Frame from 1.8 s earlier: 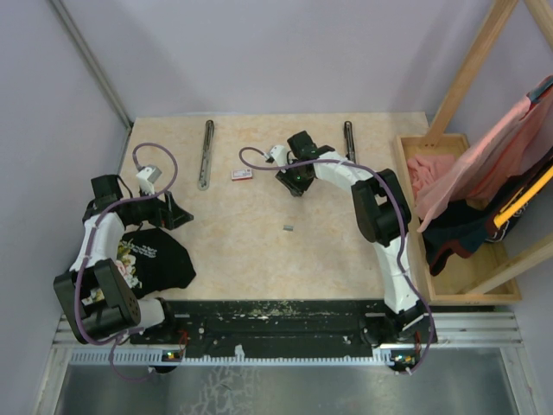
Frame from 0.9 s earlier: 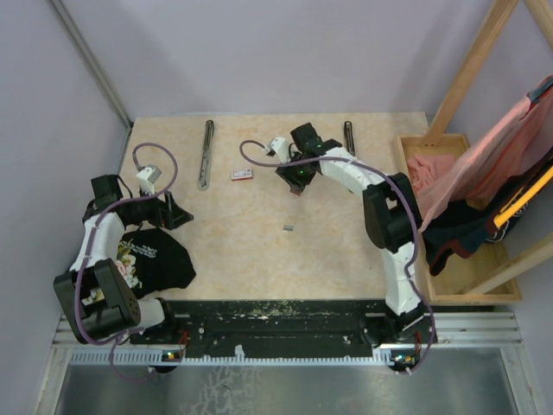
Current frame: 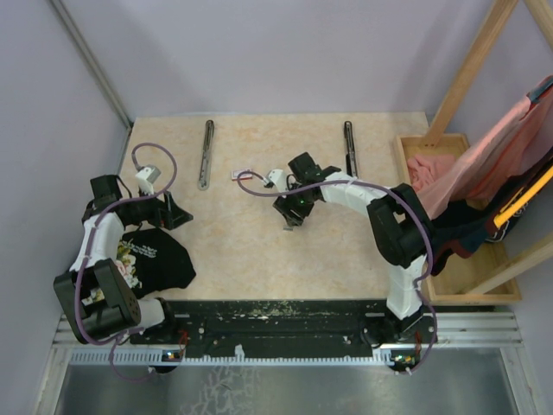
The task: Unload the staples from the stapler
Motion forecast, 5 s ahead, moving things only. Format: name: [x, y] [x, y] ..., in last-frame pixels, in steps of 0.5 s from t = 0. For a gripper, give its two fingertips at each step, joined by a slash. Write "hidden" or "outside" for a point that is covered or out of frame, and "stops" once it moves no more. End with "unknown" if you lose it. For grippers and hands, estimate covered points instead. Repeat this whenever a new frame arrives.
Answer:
small silver staple strip: [289, 228] [287, 226] [285, 225] [284, 223] [283, 222] [283, 222] [283, 222] [283, 221] [282, 217] [282, 214] [285, 219]
robot's right gripper: [290, 224]/[296, 212] [287, 226]/[294, 214] [286, 223]/[293, 212] [289, 223]/[296, 211] [290, 220]/[298, 209] [281, 206]/[289, 195] [285, 215]/[292, 203] [285, 217]/[293, 206] [285, 216]/[292, 205] [283, 212]/[289, 203] [295, 230]/[300, 222]

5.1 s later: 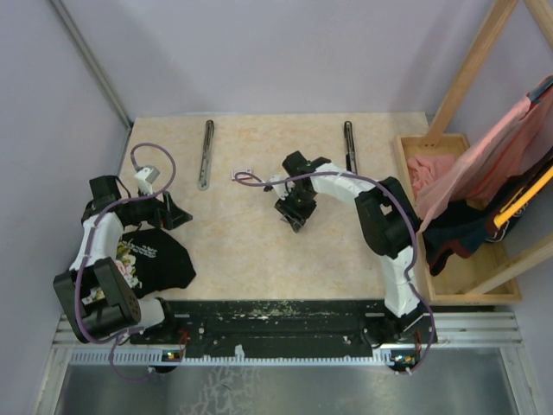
robot's right gripper: [296, 230]/[301, 223] [286, 213]/[291, 205] [286, 216]/[291, 208] [289, 213]/[293, 206] [287, 214]/[292, 206] [286, 213]/[291, 204] [288, 219]/[293, 211] stops

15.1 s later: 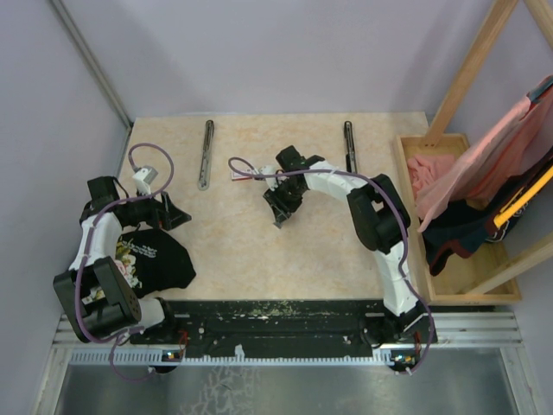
robot's right gripper: [278, 223]/[283, 217] [280, 221]/[282, 218] [278, 223]/[282, 218] [279, 221]/[281, 218] [276, 223]/[280, 218] [275, 224]/[279, 219] [275, 223]/[279, 219] [275, 224]/[278, 219] [275, 223]/[278, 219] [276, 221]/[278, 220] [271, 226]/[271, 226]

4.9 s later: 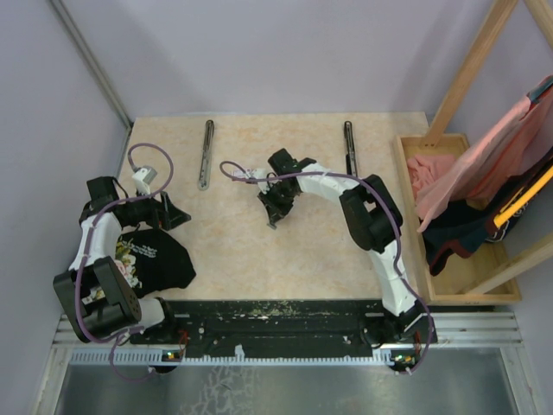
small silver staple strip: [271, 226] [271, 236] [274, 239] [275, 238] [276, 237] [276, 237] [277, 239] stops
robot's left gripper: [173, 210]/[190, 216] [180, 207]/[196, 217] [231, 208]/[238, 234] [258, 220]/[257, 240] [268, 225]/[265, 239] [274, 237]/[271, 245] [275, 231]/[273, 240] [272, 225]/[270, 240] [236, 196]/[245, 224] [206, 196]/[224, 221] [199, 196]/[219, 219]
robot's right gripper: [272, 224]/[272, 224] [270, 235]/[270, 235] [274, 233]/[275, 233] [275, 234]/[275, 234] [275, 235]/[275, 235] [275, 235]/[275, 235] [276, 236]/[276, 236] [280, 233]/[281, 232] [286, 219]/[294, 211] [278, 238]/[288, 226] [276, 240]/[285, 229]

